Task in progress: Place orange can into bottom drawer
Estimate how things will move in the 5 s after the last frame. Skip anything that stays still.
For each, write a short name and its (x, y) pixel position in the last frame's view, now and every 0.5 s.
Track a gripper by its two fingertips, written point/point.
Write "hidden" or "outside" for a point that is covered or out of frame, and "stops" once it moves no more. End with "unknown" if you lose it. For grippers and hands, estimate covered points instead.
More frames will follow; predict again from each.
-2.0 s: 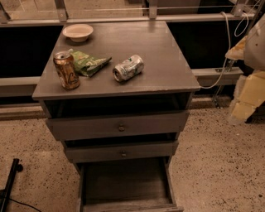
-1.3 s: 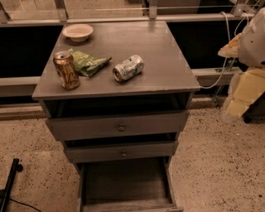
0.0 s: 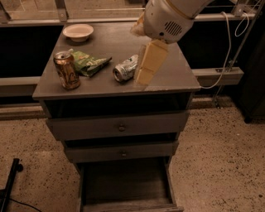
orange can: (67, 70) (67, 70) (67, 70) (67, 70) (67, 70) (67, 70) (67, 70) (65, 72) (69, 69) (78, 74) (98, 100)
robot gripper: (139, 89)/(131, 31) (117, 76)/(120, 27) (95, 65)/(104, 19) (74, 59)/(86, 16) (56, 64)/(67, 22) (51, 71)/(66, 35) (47, 71)/(58, 47) (47, 68)/(55, 50) (49, 64)/(57, 47) (59, 70)/(66, 52) (81, 98)/(86, 79)

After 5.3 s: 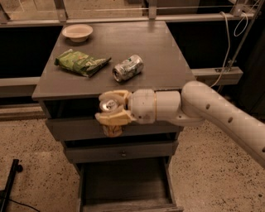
orange can: (111, 118) (119, 122) (117, 119) (131, 131) (138, 140) (137, 141) (137, 141) (137, 165) (135, 178) (135, 177) (132, 181)
robot gripper: (96, 116)/(99, 97) (104, 122)/(107, 103) (102, 121)/(105, 101) (118, 136)/(119, 118) (128, 147)/(128, 130) (127, 147)/(126, 130) (126, 147)/(126, 130) (129, 169)/(129, 153) (128, 181)/(128, 166) (126, 181)/(128, 167) (124, 184)/(128, 171)

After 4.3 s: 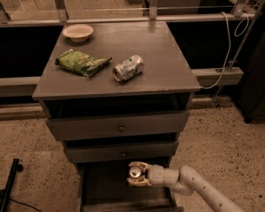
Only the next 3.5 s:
orange can: (135, 175) (133, 180) (131, 184) (129, 188) (129, 188) (129, 190) stops
robot gripper: (127, 180)/(129, 165) (125, 183)/(128, 170) (123, 186)/(126, 174) (122, 188)/(125, 177) (121, 189)/(125, 176) (122, 199)/(131, 170) (123, 203)/(133, 169) (124, 203)/(134, 169)

